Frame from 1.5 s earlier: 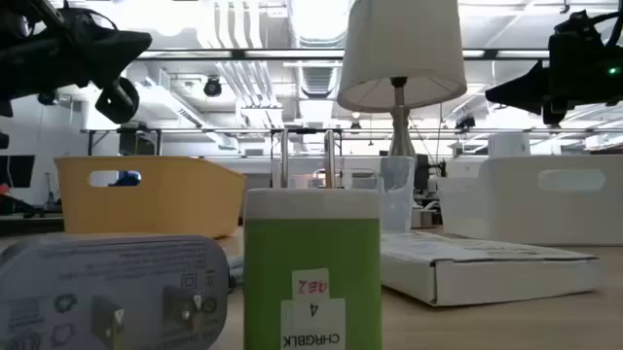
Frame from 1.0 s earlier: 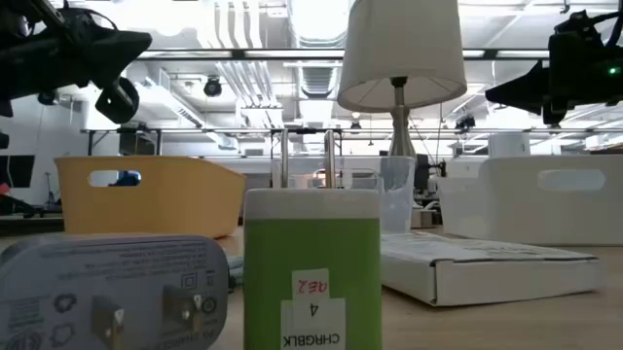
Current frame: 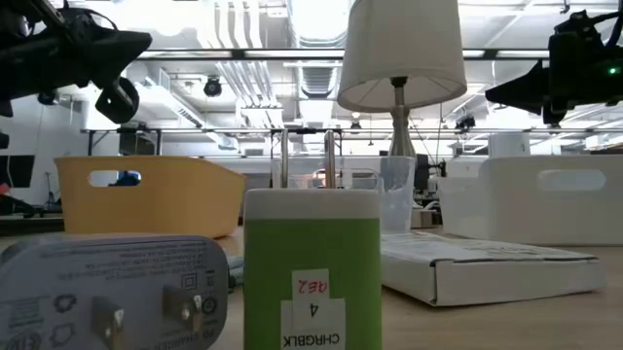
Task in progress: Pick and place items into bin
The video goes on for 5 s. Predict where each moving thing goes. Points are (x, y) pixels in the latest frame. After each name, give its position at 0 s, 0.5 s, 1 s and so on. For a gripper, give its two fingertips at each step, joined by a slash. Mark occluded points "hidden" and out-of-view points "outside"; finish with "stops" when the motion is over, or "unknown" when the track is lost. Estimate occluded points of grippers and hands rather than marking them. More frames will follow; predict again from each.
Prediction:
robot's left gripper: (151, 50)/(151, 50) (151, 50)/(151, 50) (152, 51)/(152, 51) (142, 10)/(142, 10) outside outside (138, 17)/(138, 17) (152, 48)/(152, 48) (153, 50)/(153, 50) (159, 55)/(159, 55) (165, 59)/(165, 59)
robot's right gripper: (482, 98)/(482, 98) (482, 98)/(482, 98) (491, 34)/(491, 34) outside outside (422, 4)/(424, 11) outside outside outside outside outside

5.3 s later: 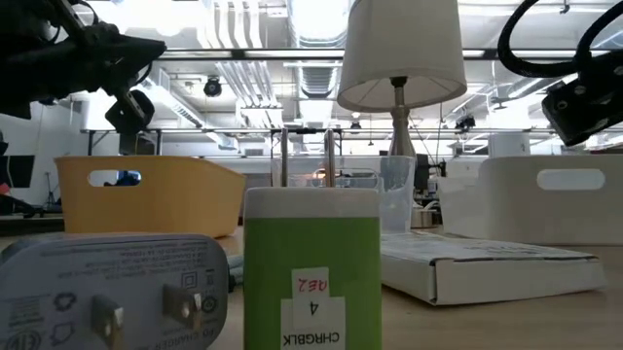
coiled white cable: hidden (540, 154) (307, 66) (221, 74) (217, 82) (242, 86) (245, 73) (246, 69) (249, 71) (213, 104) hidden
robot's left gripper: (166, 57)/(166, 57) (167, 44)/(167, 44) (162, 10)/(162, 10) (177, 39)/(177, 38) (199, 45)/(190, 23) (209, 61)/(202, 39) (213, 61)/(207, 41) (231, 59)/(227, 39) (246, 60)/(243, 44) (236, 80)/(236, 80) (182, 142)/(182, 141)
robot's right gripper: outside (467, 141)/(468, 142) (259, 37)/(260, 39) (185, 59)/(186, 61) (195, 64)/(195, 66) (213, 72)/(214, 73) (224, 51)/(225, 52) (230, 60)/(231, 61) (229, 60)/(230, 61) (251, 64)/(260, 74) (282, 64)/(298, 78)

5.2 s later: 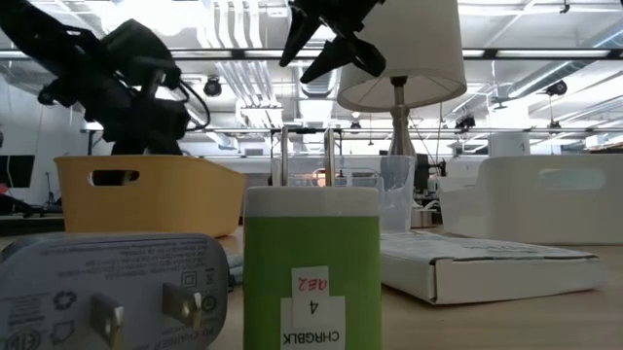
coiled black cable: hidden hidden hidden hidden hidden hidden (86, 29) (23, 101) (144, 47) (160, 131) hidden
dark braided cable bundle: hidden hidden hidden hidden hidden hidden (47, 122) (146, 226) (102, 238) stops
robot's left gripper: (177, 173)/(181, 164) (181, 96)/(179, 59) (26, 17)/outside outside outside outside outside outside (135, 40)/(136, 39) (164, 141)/(180, 123) (82, 76)/(86, 35)
robot's right gripper: (281, 69)/(298, 83) (286, 70)/(301, 83) (308, 89)/(317, 95) (319, 95)/(324, 99) (325, 102)/(329, 106) (325, 107)/(330, 110) (322, 106)/(327, 110) (320, 106)/(328, 110) (319, 107)/(328, 112) (318, 107)/(328, 111) (323, 110)/(332, 113)

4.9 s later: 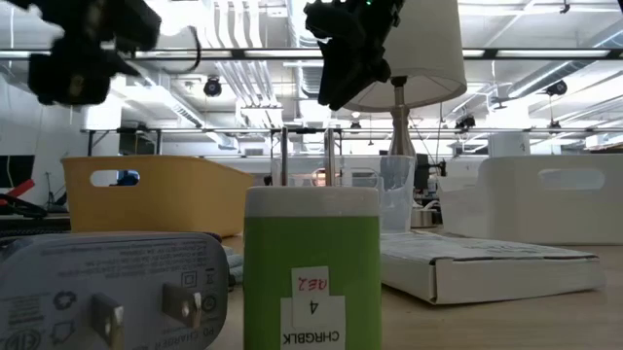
dark braided cable bundle: (102, 238) (102, 238) (102, 238) (107, 237) (114, 224) (126, 165) (137, 106) (152, 83) (170, 113) hidden hidden
robot's left gripper: (128, 66)/(141, 23) (9, 161)/outside (62, 204)/(55, 198) (47, 259)/(42, 264) (44, 258)/(43, 259) (33, 55)/(31, 50) (90, 75)/(92, 72) (150, 66)/(151, 63) (179, 114)/(181, 111) (150, 136)/(178, 107) (11, 31)/outside
robot's right gripper: (321, 108)/(330, 112) (327, 113)/(335, 115) (330, 117)/(337, 118) (331, 118)/(338, 119) (331, 118)/(338, 119) (330, 118)/(337, 119) (330, 117)/(337, 119) (330, 117)/(337, 119) (331, 117)/(337, 118) (331, 117)/(337, 118) (340, 89)/(333, 98)

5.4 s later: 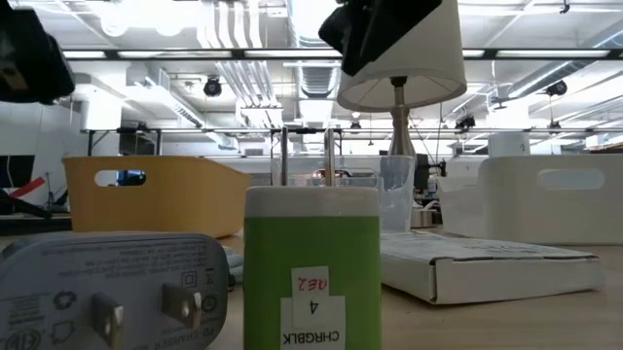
green and white charger block: (311, 274) (311, 274) (311, 274) (311, 274) (311, 272) (318, 192) (336, 37) hidden (362, 220) stops
white 20W charger: (105, 299) (105, 299) (105, 299) (105, 299) (105, 299) (105, 299) (105, 299) (105, 299) (105, 299) (105, 299) (151, 295)
robot's right gripper: (364, 63)/(348, 75) (450, 47)/(387, 87) (409, 99)/(371, 169) (365, 194)/(331, 225) (301, 293)/(295, 276) (305, 207)/(303, 217) (316, 51)/(331, 60) (310, 89)/(318, 94) (275, 89)/(307, 134) (374, 43)/(394, 84) (528, 45)/(521, 66)

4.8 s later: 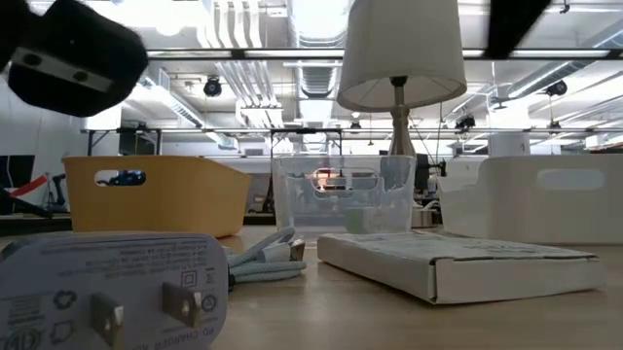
white 20W charger: (105, 299) (220, 288) (337, 262) (337, 262) (337, 262) (337, 262) (333, 262) (320, 260) (317, 260) stops
light blue braided cable: (234, 262) hidden (255, 254) (255, 254) (255, 254) (255, 254) (255, 254) (254, 254) (251, 253) stops
flat white cardboard box: (458, 265) (458, 265) (474, 263) stops
robot's left gripper: outside (128, 299)/(128, 299) outside outside outside outside outside outside outside outside outside
robot's right gripper: (487, 39)/(486, 66) (508, 30)/(506, 49) outside/(462, 14) (429, 36)/(324, 55) (404, 160)/(326, 155) (400, 208)/(300, 176) (377, 244)/(287, 221) (334, 184)/(301, 203) (347, 222)/(308, 224) (376, 244)/(292, 221) (373, 243)/(280, 213)

